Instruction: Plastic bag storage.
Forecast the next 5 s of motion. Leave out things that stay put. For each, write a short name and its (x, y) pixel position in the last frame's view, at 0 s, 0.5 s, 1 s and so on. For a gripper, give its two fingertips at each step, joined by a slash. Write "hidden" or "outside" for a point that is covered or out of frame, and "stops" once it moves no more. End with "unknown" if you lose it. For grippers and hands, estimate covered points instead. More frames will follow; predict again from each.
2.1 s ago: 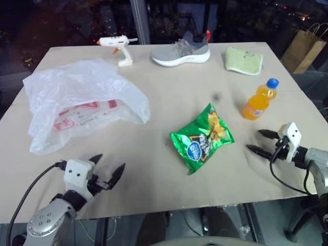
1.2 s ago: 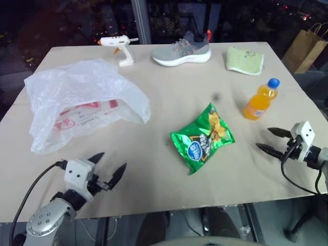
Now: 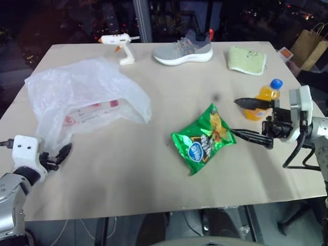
white plastic bag: (84, 99) (93, 95) (101, 91) (101, 95) (105, 99) (116, 106) (113, 105) (120, 105) (120, 112) (121, 119) (119, 120)
green chip bag: (202, 139) (202, 139) (201, 139) (196, 139) (186, 132) (176, 112) (186, 88) (167, 100) (159, 107) (150, 114) (150, 118)
left gripper: (47, 139)/(71, 143) (78, 128)/(89, 130) (107, 119)/(109, 119) (104, 126)/(106, 127) (113, 132)/(115, 133) (147, 139)/(149, 140) (151, 138)/(153, 139) (170, 132)/(172, 134) (174, 140)/(176, 142) (178, 148)/(180, 150) (175, 148)/(177, 149)
right gripper: (234, 101)/(229, 130) (233, 108)/(226, 131) (230, 117)/(222, 132) (216, 125)/(213, 132) (201, 122)/(201, 124) (189, 102)/(190, 104) (200, 81)/(201, 84) (178, 94)/(179, 96) (168, 98)/(169, 102) (157, 103)/(159, 107) (161, 95)/(161, 107)

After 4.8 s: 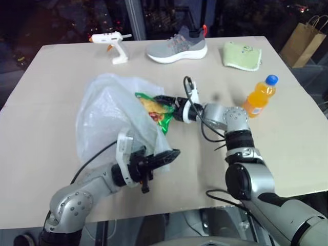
white plastic bag: (120, 120) (118, 119) (120, 118) (147, 96) (169, 82) (170, 83) (172, 83) (171, 84) (171, 84) (169, 83) (167, 85)
green chip bag: (148, 116) (153, 121) (157, 121) (176, 111) (190, 105) (191, 105) (192, 106) (192, 106) (192, 106) (191, 106) (189, 106)
orange soda bottle: (260, 101) (260, 101) (260, 101) (260, 101) (260, 101) (260, 101) (260, 101) (258, 98) (240, 98) (220, 117) (198, 128)
left gripper: (178, 149)/(180, 151) (171, 145)/(173, 147) (168, 144)/(170, 146) (163, 122)/(166, 124) (162, 106)/(165, 107) (164, 107)/(166, 109) (165, 109)/(167, 111) (165, 111)/(167, 113) (166, 111)/(168, 113) (169, 110)/(171, 112) (173, 113)/(175, 114)
right gripper: (153, 98)/(156, 109) (173, 90)/(168, 104) (179, 84)/(172, 94) (203, 75)/(201, 79) (234, 77)/(231, 80) (256, 83)/(246, 87) (279, 88)/(262, 93) (266, 90)/(253, 93) (247, 91)/(238, 92) (226, 108)/(219, 106) (205, 118)/(199, 116)

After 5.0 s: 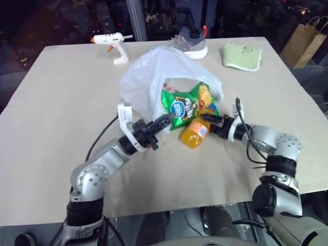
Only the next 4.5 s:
white plastic bag: (167, 85) (155, 92) (142, 100) (137, 100) (135, 101) (143, 87) (155, 70) (161, 57) (155, 69) (143, 84)
green chip bag: (189, 106) (175, 104) (161, 101) (155, 99) (153, 101) (164, 95) (178, 87) (186, 78) (179, 98) (173, 113)
orange soda bottle: (198, 128) (169, 129) (140, 129) (129, 127) (126, 126) (136, 118) (148, 107) (161, 100) (158, 100) (157, 102)
left gripper: (173, 113)/(175, 114) (177, 120)/(179, 122) (182, 128)/(184, 130) (180, 129)/(182, 131) (176, 128)/(178, 130) outside outside outside (78, 69)/(88, 67) (77, 99)/(87, 98)
right gripper: (205, 118)/(199, 116) (180, 118)/(175, 116) (155, 118)/(150, 116) (159, 99)/(152, 102) (179, 73)/(169, 84) (201, 53)/(192, 63) (222, 36)/(218, 41) (254, 18)/(249, 21) (254, 77)/(245, 85) (253, 106)/(243, 116)

